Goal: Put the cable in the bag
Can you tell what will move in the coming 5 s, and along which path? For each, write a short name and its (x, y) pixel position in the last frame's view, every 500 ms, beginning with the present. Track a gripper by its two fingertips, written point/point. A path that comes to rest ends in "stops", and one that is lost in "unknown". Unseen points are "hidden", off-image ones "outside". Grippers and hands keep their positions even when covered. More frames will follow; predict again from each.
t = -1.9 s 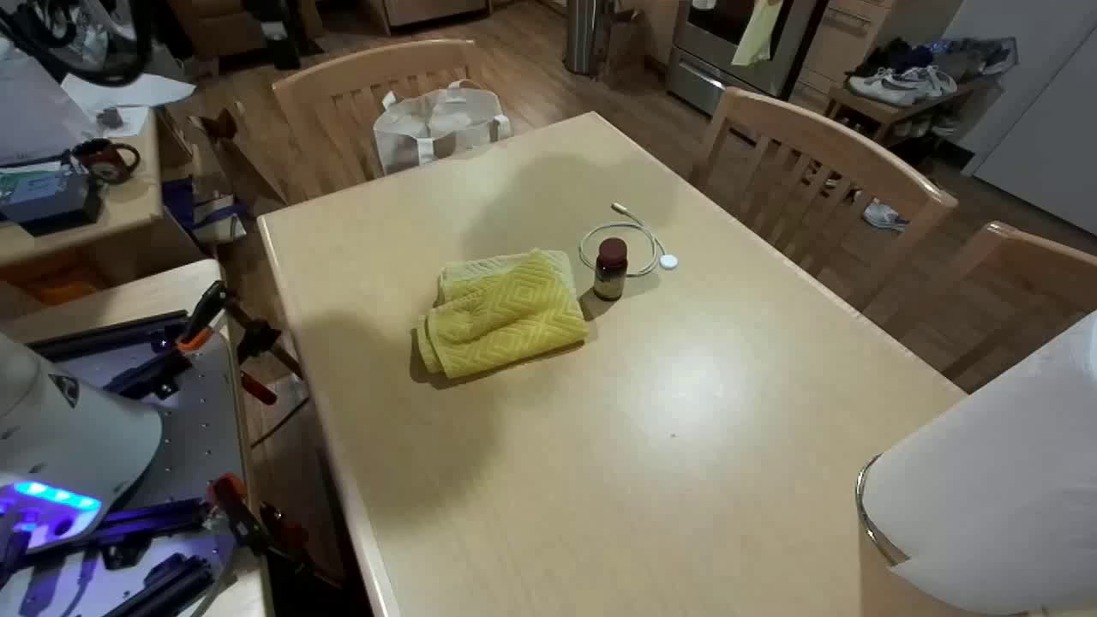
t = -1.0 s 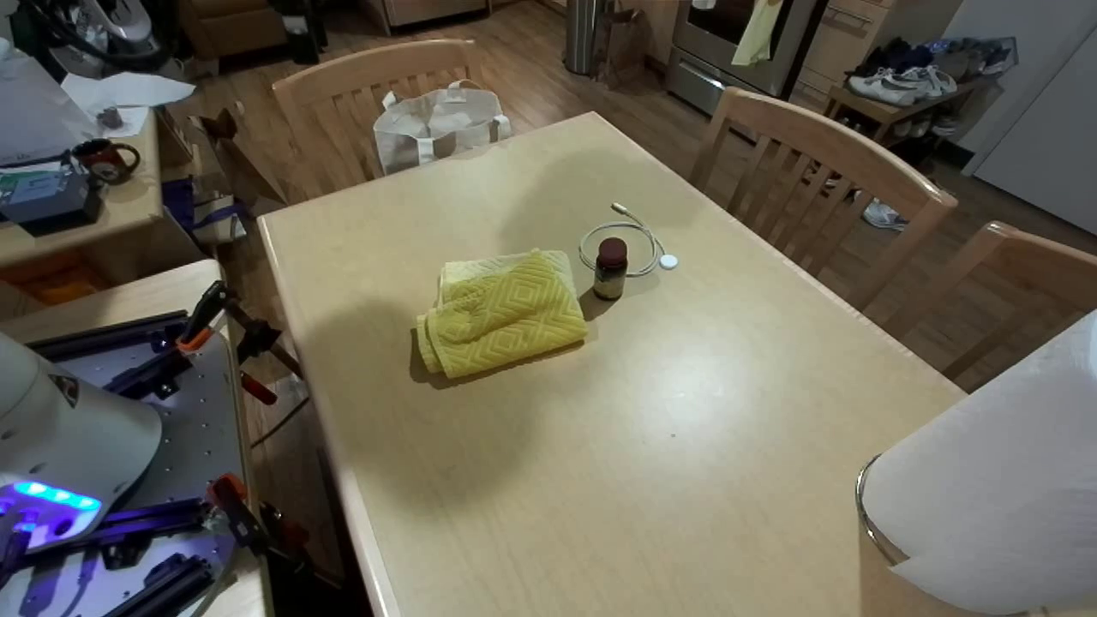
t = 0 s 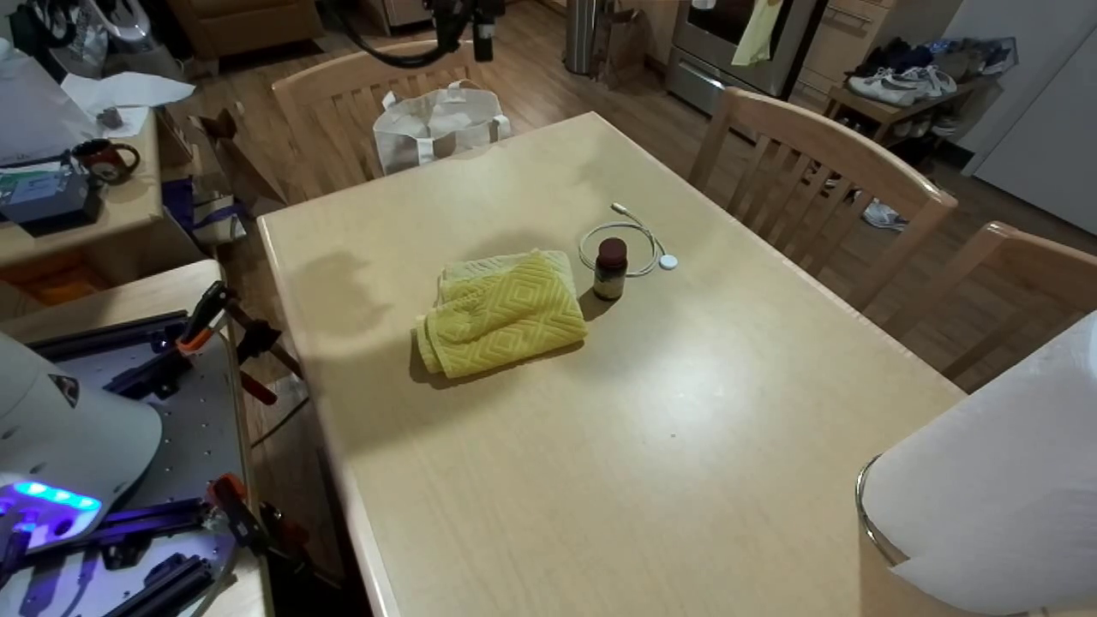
gripper: (484, 61)/(451, 53) (502, 82)/(460, 77) (565, 150)/(511, 140) (572, 160)/(517, 150) (564, 187)/(512, 169) (600, 202)/(548, 185) (634, 159)/(580, 153) (652, 170)/(598, 168) (664, 219)/(613, 218) (675, 243)/(624, 243) (668, 255)/(619, 255)

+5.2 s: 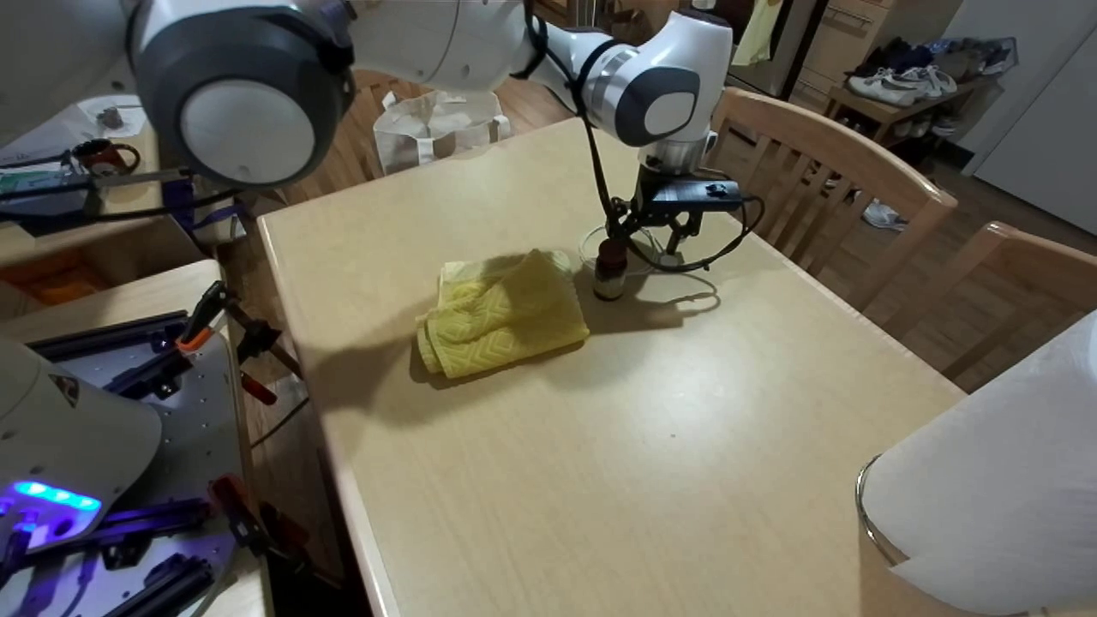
white coiled charging cable: (626, 245) (622, 247) (615, 249) (613, 232) (615, 193) (600, 123) (570, 77) (541, 64) (511, 51) (461, 43) (434, 48)
gripper: (668, 256)/(622, 256) (663, 257)/(640, 257) (654, 257)/(651, 257) (645, 239)/(642, 239) (648, 173)/(645, 173) (623, 96)/(621, 96) (580, 15)/(578, 16) (527, 17)/(525, 18) (520, 14)/(519, 14) outside/(466, 0) (433, 8)/(432, 9)

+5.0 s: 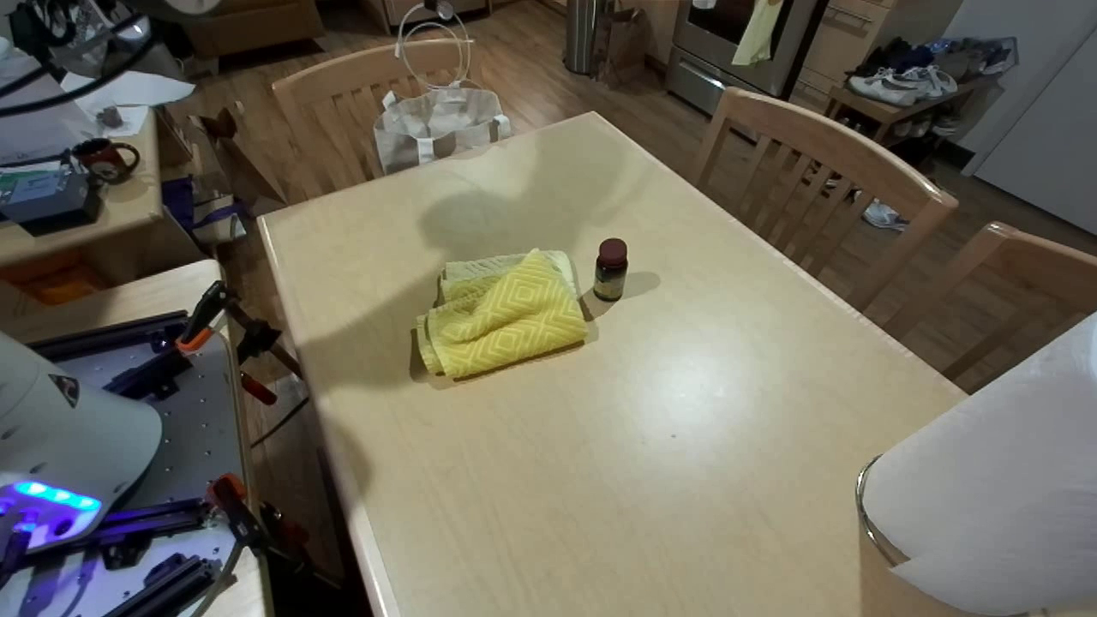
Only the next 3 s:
white coiled charging cable: (434, 48) (433, 65) (433, 90) (437, 123) hidden hidden hidden
gripper: (433, 8)/(432, 9) (428, 36)/(428, 37) (426, 43)/(426, 45) (430, 37)/(431, 48) (468, 17)/(463, 40) (556, 35)/(537, 61) (604, 89)/(570, 108)

